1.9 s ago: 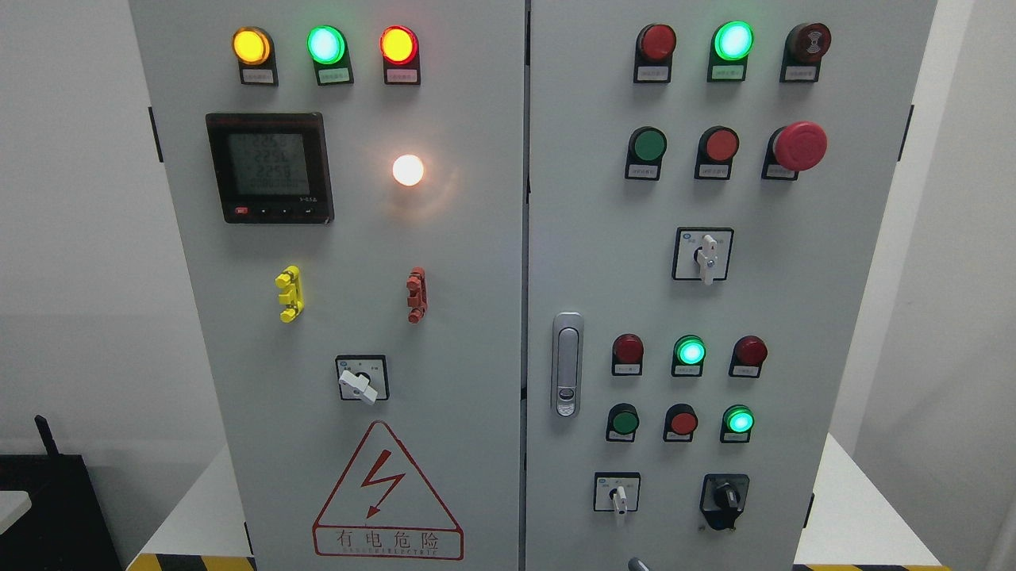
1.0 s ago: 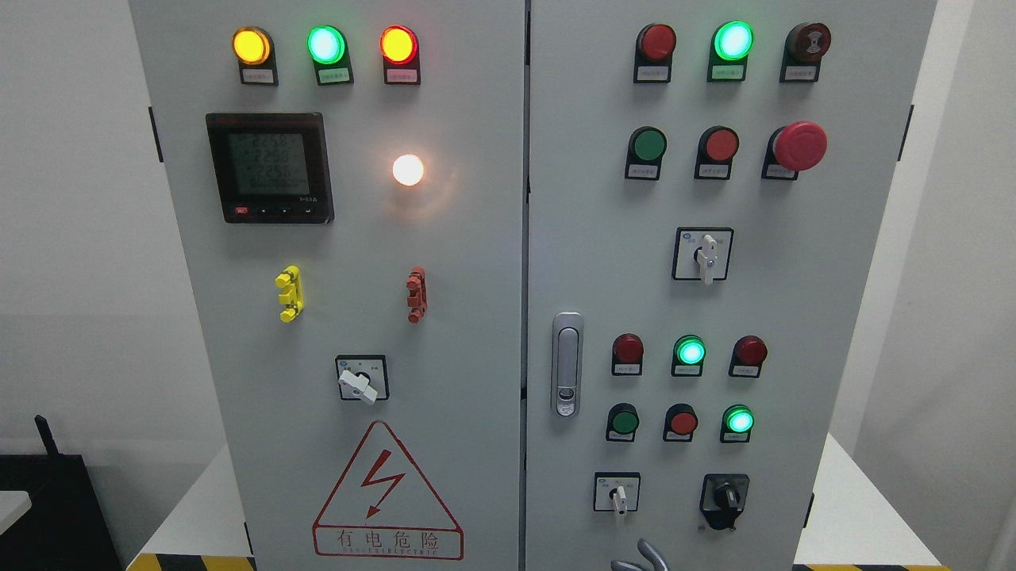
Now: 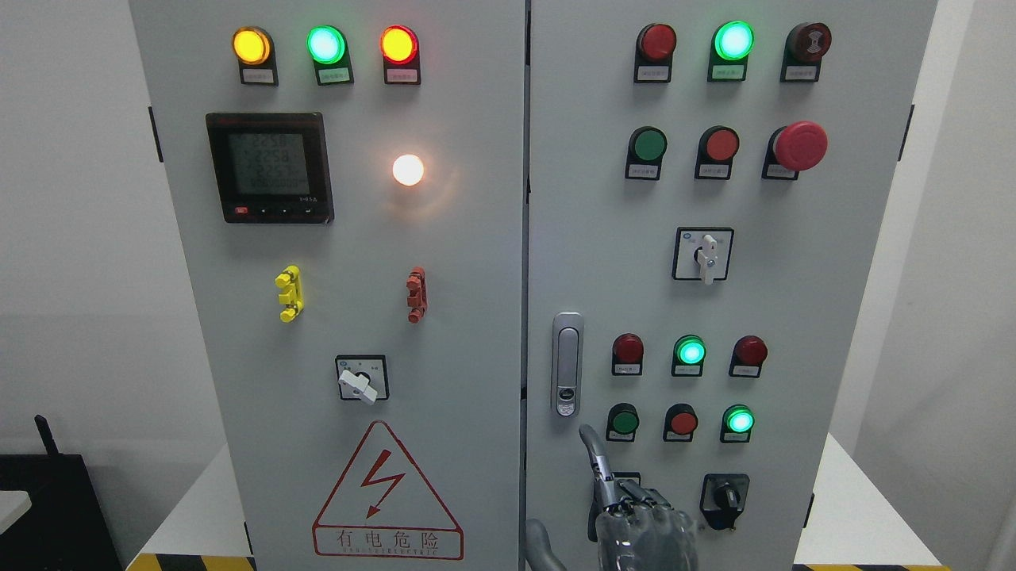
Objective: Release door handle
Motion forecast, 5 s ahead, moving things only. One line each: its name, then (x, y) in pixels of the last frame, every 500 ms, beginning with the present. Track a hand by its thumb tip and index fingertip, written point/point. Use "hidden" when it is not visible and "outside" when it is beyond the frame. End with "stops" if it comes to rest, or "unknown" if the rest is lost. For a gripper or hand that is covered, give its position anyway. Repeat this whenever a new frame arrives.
grey robot hand: (533, 523)/(584, 428) (525, 504)/(566, 412) (531, 495)/(567, 409) stops

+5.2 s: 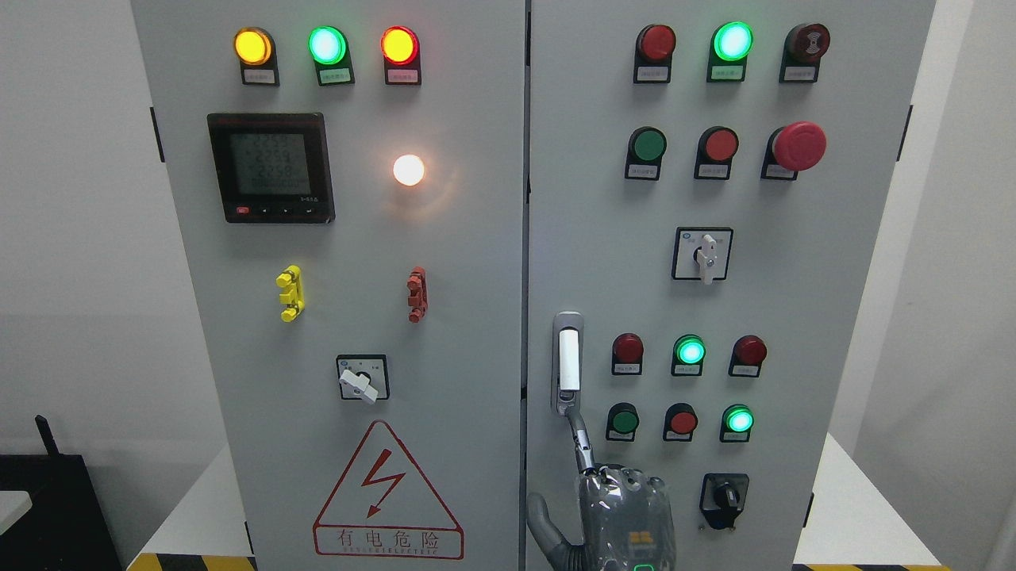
grey robot hand: (535, 495)/(568, 408) (538, 488)/(574, 400) (537, 495)/(572, 413) (538, 505)/(568, 447) (549, 509)/(584, 492) (558, 505)/(602, 523) (554, 482)/(608, 510) (546, 444)/(604, 472) (544, 419)/(601, 445) (540, 411)/(597, 435) (542, 404)/(596, 429)

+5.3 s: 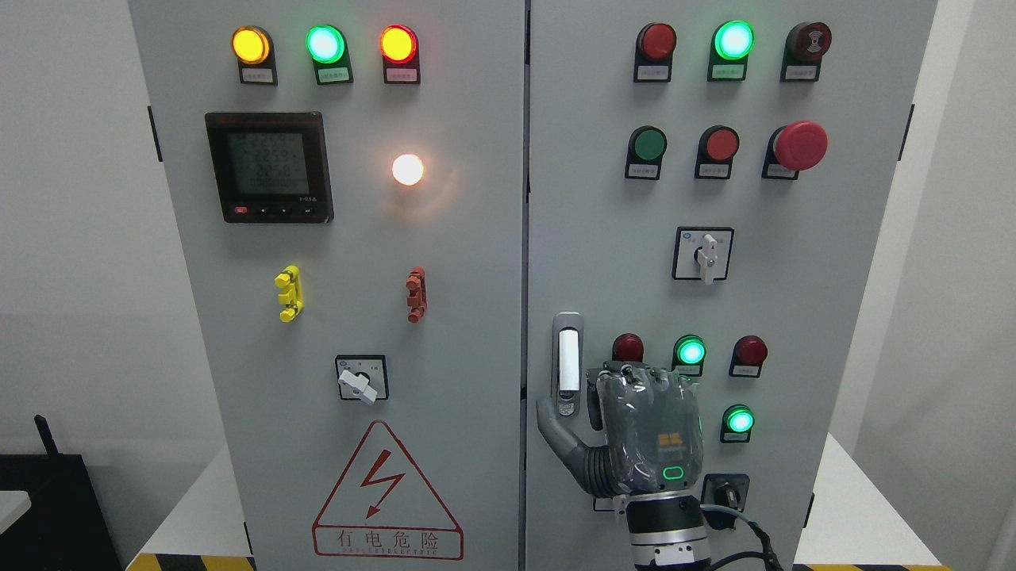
grey robot hand: (543, 400)/(595, 425) (544, 396)/(595, 423) (546, 390)/(595, 420) (548, 385)/(595, 417) (549, 386)/(596, 418) (550, 388)/(598, 420) (552, 388)/(600, 421) (554, 387)/(601, 422) (556, 386)/(604, 423) stops

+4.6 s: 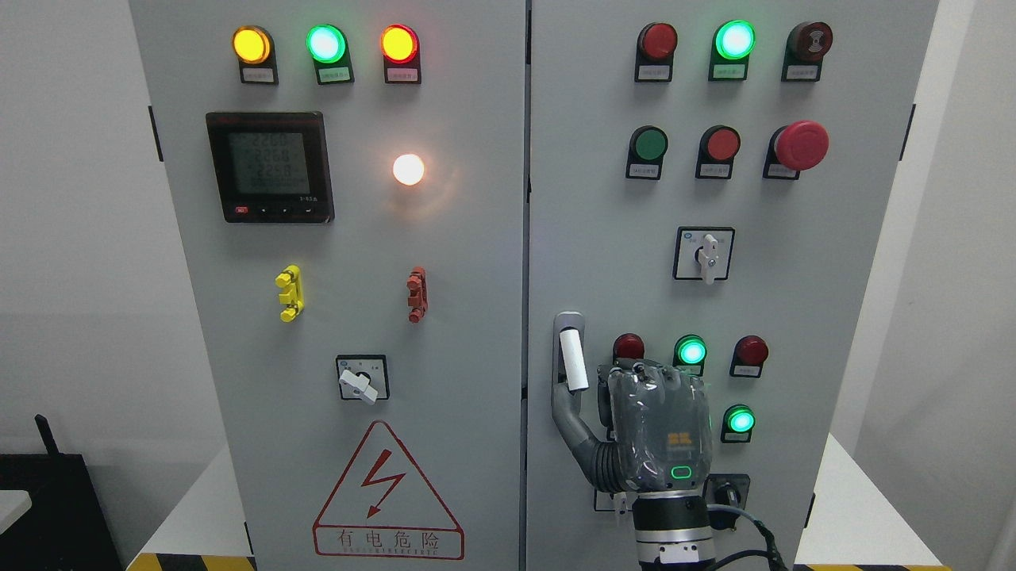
grey robot hand: (560, 385)/(606, 425) (562, 384)/(610, 425) (565, 382)/(611, 425) (570, 385)/(614, 428) (572, 385)/(615, 429) (573, 385)/(617, 430) (576, 382)/(620, 427) (582, 378)/(624, 422) (585, 375)/(627, 417) (588, 372)/(631, 413) (592, 369)/(635, 411)

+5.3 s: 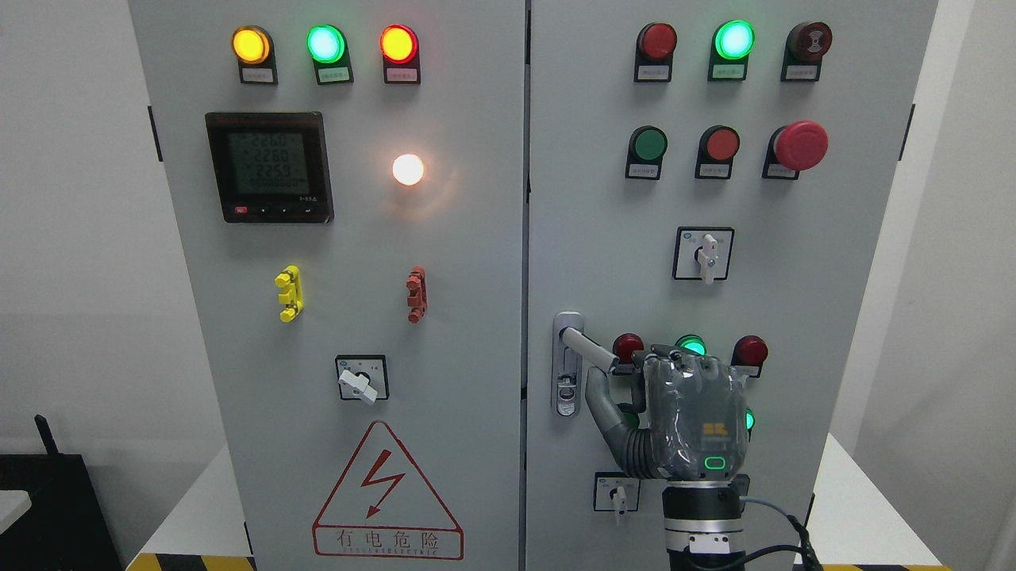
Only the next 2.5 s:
grey robot hand: (595, 368)/(638, 409) (599, 360)/(643, 401) (600, 362)/(645, 403) (616, 392)/(654, 428) (638, 422)/(684, 398) (671, 423)/(717, 348)

